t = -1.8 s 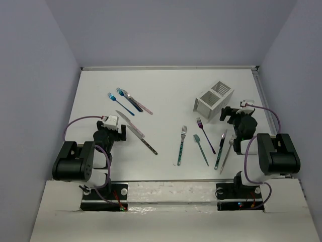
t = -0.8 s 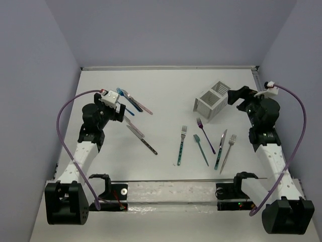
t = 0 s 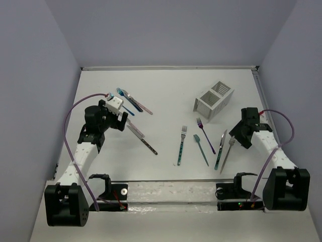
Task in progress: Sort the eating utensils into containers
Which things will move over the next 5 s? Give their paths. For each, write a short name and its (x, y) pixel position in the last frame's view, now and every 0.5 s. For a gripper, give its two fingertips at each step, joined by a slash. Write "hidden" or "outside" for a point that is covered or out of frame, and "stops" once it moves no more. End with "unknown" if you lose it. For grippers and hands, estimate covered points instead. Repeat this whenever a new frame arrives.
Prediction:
silver fork: (228, 153) (228, 153) (231, 143) (238, 106) (234, 70) (231, 80) (231, 87) stops
green-handled knife: (221, 150) (221, 150) (220, 149) (219, 146) (219, 146) (219, 146) (219, 146) (219, 146) (218, 145) (216, 145) (216, 143)
robot's left gripper: (112, 110)/(127, 118) (112, 109)/(127, 117) (112, 109)/(127, 117) (111, 110)/(126, 118) (106, 113)/(121, 119) stops
robot's right gripper: (233, 136)/(242, 144) (229, 146)/(233, 148) (230, 147)/(230, 147) (246, 96)/(246, 96) (241, 56)/(241, 56) (228, 72)/(229, 72) (234, 80)/(244, 85) (217, 135)/(225, 140) (209, 142)/(217, 147) (210, 144)/(217, 148) (213, 147)/(213, 147)

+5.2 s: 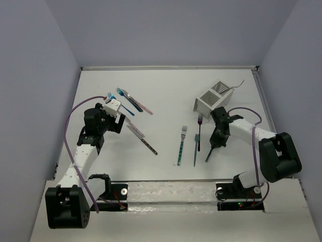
green-handled knife: (215, 143) (241, 95) (211, 70) (206, 84) (205, 88) (207, 90) stops
teal plastic fork: (196, 149) (196, 149) (196, 149) (196, 149) (196, 149) (196, 149) (196, 149) (196, 149) (195, 148) (192, 143) (201, 118)
robot's right gripper: (213, 147)/(213, 147) (240, 97)/(240, 97) (211, 70)/(211, 70) (206, 86)/(206, 86) (203, 94)/(210, 91) (205, 83)/(213, 83) (194, 144)/(199, 144) (196, 149)/(199, 149) (193, 145)/(196, 145) (192, 140)/(192, 140) (192, 103)/(192, 103)

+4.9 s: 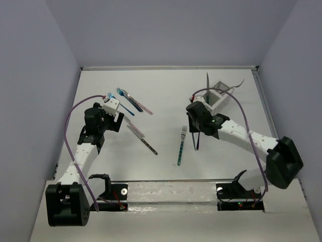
teal plastic fork: (192, 132) (233, 63) hidden hidden (228, 89) (228, 89) (228, 89) (228, 89) (228, 89) (228, 89) hidden
purple fork: (199, 131) (199, 131) (199, 131) (199, 131) (199, 131) (199, 131) (199, 131) (199, 131) (197, 136) (192, 112) (221, 71)
robot's left gripper: (103, 113)/(119, 119) (103, 113)/(119, 120) (102, 115)/(118, 121) (102, 115)/(118, 121) (102, 113)/(118, 120) (98, 113)/(115, 119) (87, 119)/(104, 124) (89, 121)/(106, 126) stops
robot's right gripper: (191, 126)/(191, 126) (237, 54)/(237, 54) (229, 71)/(229, 71) (222, 82)/(230, 85) (215, 69)/(225, 71) (184, 119)/(193, 118) (189, 129)/(200, 129) (196, 127)/(204, 128) (196, 127)/(196, 127) (189, 113)/(189, 113) (232, 58)/(232, 58)

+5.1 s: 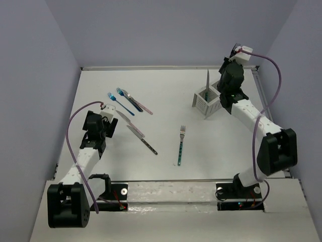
purple fork: (229, 62) (226, 72) (228, 60) hidden hidden (220, 79) stops
green-handled fork: (181, 145) (181, 145) (181, 145) (181, 145) (181, 145) (181, 145) (181, 145) (181, 146) (177, 124) (209, 91) (227, 73)
robot's left gripper: (90, 121)/(107, 126) (91, 122)/(107, 127) (91, 122)/(107, 127) (91, 123)/(107, 128) (90, 123)/(107, 128) (88, 121)/(105, 126) (83, 124)/(100, 128) (83, 124)/(100, 128) (83, 124)/(100, 128) (87, 122)/(103, 127) (88, 122)/(105, 127)
robot's right gripper: (230, 58)/(230, 58) (229, 66)/(229, 66) (233, 51)/(233, 51) (227, 74)/(227, 74) (224, 68)/(233, 71) (180, 89)/(189, 88) (169, 142)/(182, 139) (179, 149)/(181, 149) (178, 128)/(178, 128) (226, 62)/(226, 62) (229, 70)/(229, 70)

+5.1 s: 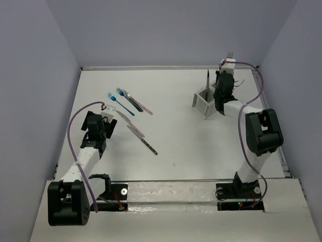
green-handled fork: (227, 74) hidden hidden hidden hidden hidden hidden (221, 80) stops
dark-handled fork: (132, 100) (132, 100) (132, 100) (132, 100) (132, 100) (132, 100) (132, 99) (130, 102) (128, 102) stops
pink-handled fork: (138, 103) (138, 103) (138, 103) (138, 103) (138, 103) (138, 103) (138, 102) (136, 106) (133, 107) (130, 108) (129, 108)
robot's left gripper: (88, 122)/(105, 127) (89, 123)/(105, 129) (93, 109)/(110, 115) (114, 100)/(126, 104) (128, 92)/(135, 94) (131, 98)/(136, 99) (131, 98)/(136, 99) (129, 102)/(134, 103) (126, 102)/(131, 103) (128, 101)/(131, 101) (125, 103)/(128, 104)
robot's right gripper: (227, 73)/(227, 73) (221, 76)/(227, 76) (221, 65)/(229, 65) (214, 76)/(221, 77) (211, 86)/(218, 87) (210, 91)/(218, 91) (211, 92)/(218, 92) (209, 94)/(216, 94) stops

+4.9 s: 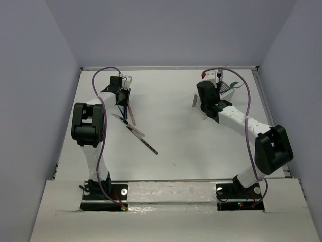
dark-handled fork: (125, 103) (125, 103) (126, 103) (126, 96) (130, 86) (135, 79) (135, 82) (135, 82) (155, 80) (205, 71) hidden
robot's left gripper: (125, 103)/(128, 104) (125, 103)/(128, 104) (129, 103)/(129, 103) (127, 96)/(127, 96) (130, 86)/(130, 86) (133, 82)/(133, 82) (135, 85)/(135, 85) (135, 85)/(135, 85) (126, 84)/(141, 94) (109, 100)/(125, 106) (101, 109)/(117, 114)
robot's right gripper: (208, 96)/(215, 95) (208, 96)/(215, 95) (207, 96)/(215, 95) (206, 93)/(214, 92) (179, 91)/(191, 86) (151, 87)/(157, 81) (136, 86)/(142, 82) (132, 79)/(135, 78) (141, 81)/(142, 81) (228, 53)/(230, 54) (229, 70)/(230, 70)

